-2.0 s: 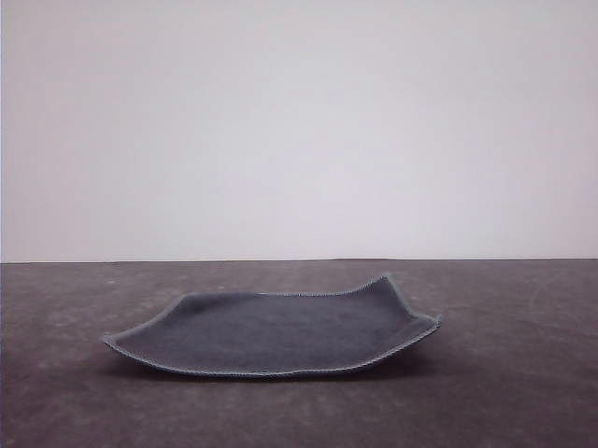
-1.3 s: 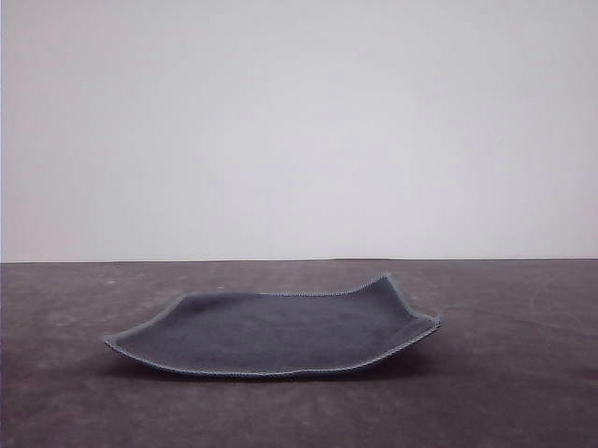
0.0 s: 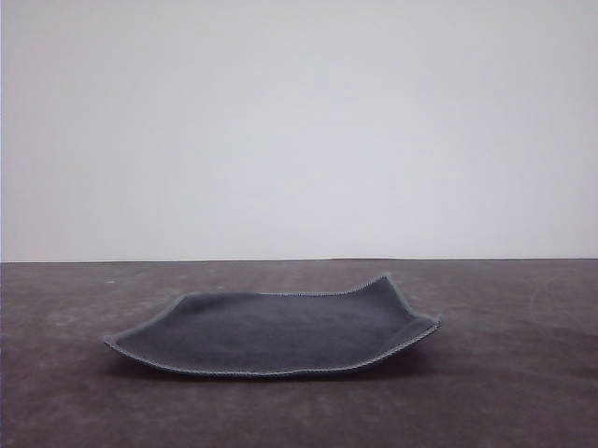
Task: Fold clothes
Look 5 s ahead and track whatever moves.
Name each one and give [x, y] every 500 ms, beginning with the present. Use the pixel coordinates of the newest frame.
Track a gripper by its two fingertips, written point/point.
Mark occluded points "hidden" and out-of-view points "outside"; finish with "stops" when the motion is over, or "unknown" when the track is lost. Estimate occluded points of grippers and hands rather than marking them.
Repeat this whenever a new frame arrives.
purple and gray cloth: [277, 331] [277, 331] [277, 331] [277, 331] [277, 331] [277, 331] [277, 331] [277, 331] [277, 330] [281, 325] [288, 314]
left gripper: outside [6, 86]/[0, 135] [34, 106]/[0, 157] [136, 133]/[79, 185] [177, 215]/[122, 259] [218, 258]/[173, 299] [254, 259]/[210, 296] [247, 259]/[205, 293] [232, 271]/[211, 287] [218, 273]/[215, 275] [211, 252]/[207, 255]
right gripper: outside [575, 81]/[596, 131] [551, 110]/[596, 160] [454, 178]/[508, 228] [402, 209]/[448, 252] [379, 244]/[421, 280] [364, 253]/[400, 291] [367, 270]/[389, 291] [370, 281]/[381, 289] [374, 273]/[377, 275] [377, 243]/[381, 247]

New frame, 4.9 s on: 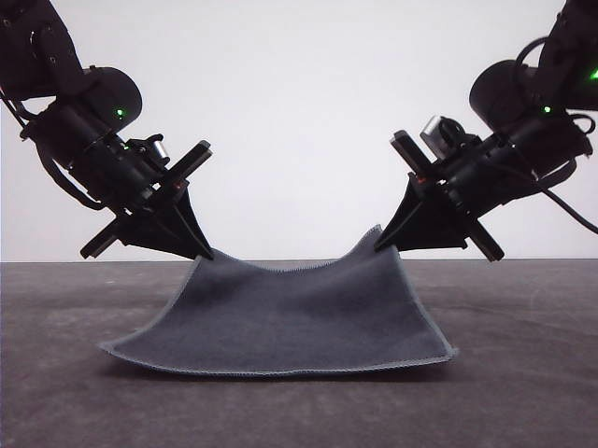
purple and gray cloth: [288, 316] [291, 304] [289, 301] [285, 309] [274, 346] [274, 346] [274, 346] [274, 346] [253, 342] [222, 334] [199, 334]
left gripper: [212, 257]/[208, 259] [205, 232]/[201, 235] [182, 226]/[178, 230] [163, 256]/[158, 261] [142, 176]/[77, 230] outside outside outside outside outside outside
right gripper: [376, 246]/[379, 250] [383, 230]/[387, 233] [388, 232]/[392, 237] [404, 253]/[409, 259] [419, 177]/[451, 214] [440, 216]/[486, 259] [440, 259]/[490, 300] [408, 306]/[448, 332] [374, 297]/[392, 308] [283, 253]/[287, 258] [182, 266]/[202, 274]

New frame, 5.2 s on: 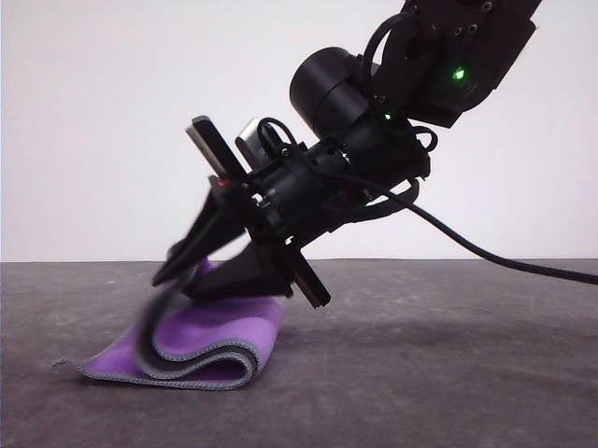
right gripper: [154, 282]/[184, 293] [255, 217]/[294, 235] [409, 153]/[446, 164] [460, 142]/[488, 150] [483, 144]/[500, 152] [506, 145]/[512, 153] [510, 146]/[515, 153] [510, 146]/[515, 153] [547, 143]/[552, 151] outside outside

